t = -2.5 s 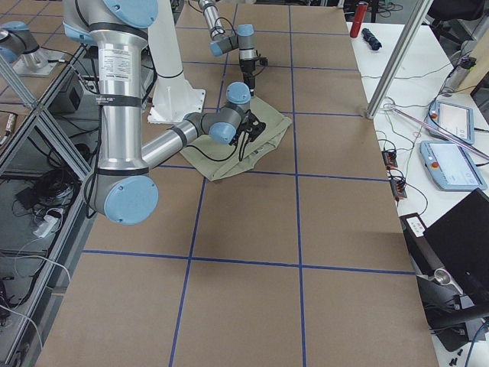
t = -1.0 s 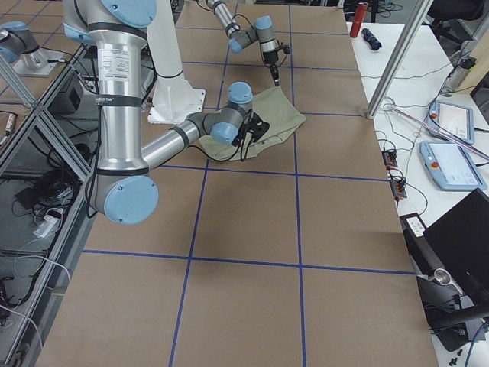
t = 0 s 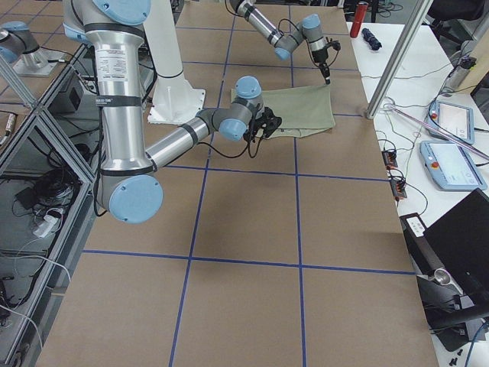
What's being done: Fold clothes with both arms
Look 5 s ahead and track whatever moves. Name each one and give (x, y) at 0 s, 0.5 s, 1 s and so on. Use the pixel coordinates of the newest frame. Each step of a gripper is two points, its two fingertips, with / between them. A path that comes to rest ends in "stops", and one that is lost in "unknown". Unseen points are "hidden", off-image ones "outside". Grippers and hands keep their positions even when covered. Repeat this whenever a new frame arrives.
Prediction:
robot's left gripper: (328, 83)/(328, 84) (310, 71)/(311, 72) (300, 66)/(300, 67) (298, 66)/(299, 67) (297, 66)/(298, 67) (297, 66)/(298, 67) (297, 66)/(298, 67) (297, 66)/(298, 67) (297, 65)/(298, 65) (294, 63)/(296, 63) (290, 60)/(292, 60)
robot's right gripper: (269, 126)/(255, 141) (270, 121)/(258, 136) (254, 114)/(251, 127) (246, 120)/(248, 131) (242, 126)/(246, 135) (241, 124)/(245, 133) (240, 124)/(244, 133) (242, 133)/(246, 142) (238, 149)/(245, 159) (247, 135)/(253, 144) (258, 125)/(263, 134)

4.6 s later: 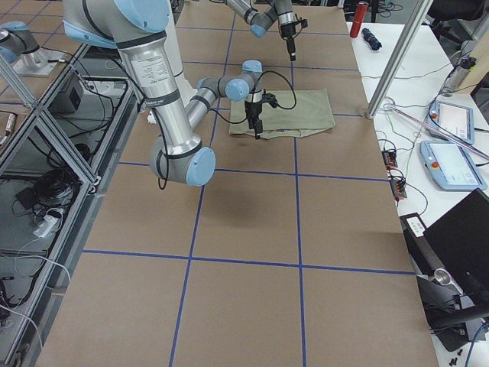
robot's right gripper: (251, 130)/(257, 139) (260, 125)/(265, 134) (265, 128)/(270, 137) (277, 135)/(282, 145) (280, 140)/(287, 150) (294, 125)/(298, 135) (302, 127)/(306, 137) (314, 144)/(319, 154) (316, 148)/(322, 159) (291, 124)/(289, 138) (258, 117)/(249, 130)

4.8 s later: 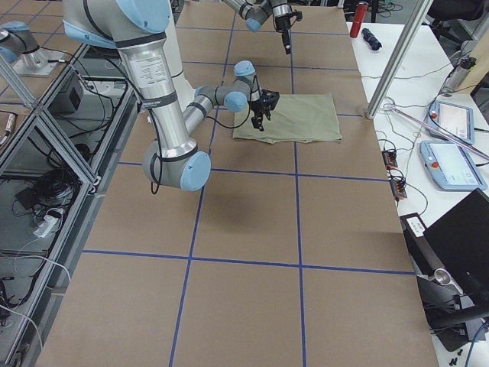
robot's left gripper: (288, 55)/(289, 55) (288, 55)/(289, 55) (288, 55)/(288, 54) (287, 55)/(288, 54) (287, 55)/(288, 54) (287, 54)/(288, 54) (287, 54)/(288, 54) (285, 56)/(286, 54) (258, 69)/(262, 68) (238, 87)/(242, 88) (237, 94)/(241, 96)
robot's right gripper: (269, 117)/(263, 131) (249, 119)/(239, 131) (248, 120)/(237, 132) (247, 123)/(236, 134) (245, 127)/(237, 135) (242, 129)/(238, 134) (243, 128)/(243, 129) (244, 123)/(243, 124) (239, 121)/(239, 122) stops

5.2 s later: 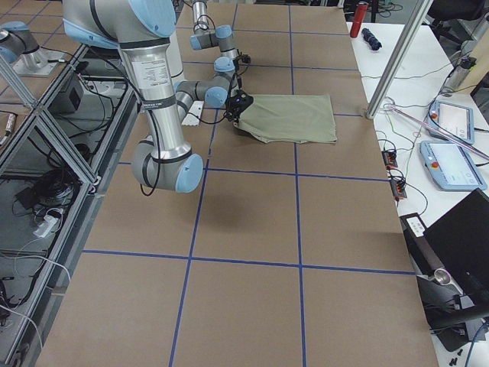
robot's left gripper: (237, 95)/(240, 96) (238, 96)/(238, 96) (238, 95)/(238, 95) (236, 92)/(238, 94) (232, 94)/(234, 96) stops

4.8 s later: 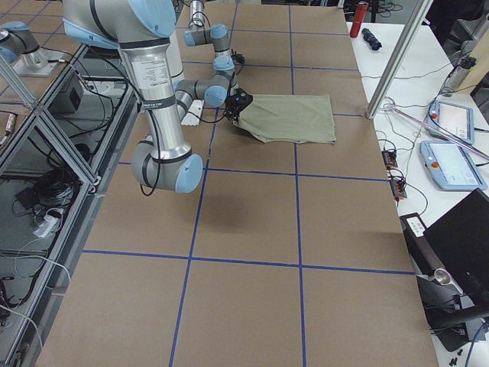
olive green shirt: (283, 118) (276, 118) (269, 119) (263, 119) (266, 121) (269, 123) (272, 123) (275, 123) stops
robot's left gripper: (231, 95)/(233, 96) (233, 95)/(233, 95) (230, 87)/(230, 87) (218, 71)/(218, 71) (241, 69)/(241, 69) (272, 78)/(272, 78) (283, 87)/(283, 87) (298, 89)/(298, 89) (303, 84)/(306, 87) (303, 65)/(303, 69) (298, 34)/(295, 37)
robot's right gripper: (238, 120)/(237, 121) (238, 120)/(237, 121) (232, 116)/(231, 117) (219, 98)/(218, 99) (239, 98)/(238, 99) (266, 110)/(265, 110) (281, 121)/(280, 122) (303, 129)/(299, 134) (327, 137)/(320, 151) (335, 159)/(330, 176) (333, 200)/(335, 223)

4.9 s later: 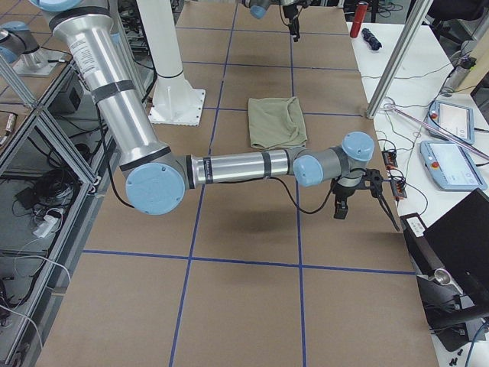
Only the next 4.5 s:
robot's left gripper: (298, 39)/(296, 42) (295, 9)/(292, 13) outside/(290, 4) outside outside outside outside stops
robot's right gripper: (335, 195)/(336, 217) (310, 229)/(314, 255) (294, 234)/(297, 262) (291, 230)/(294, 258) (288, 234)/(289, 262) stops

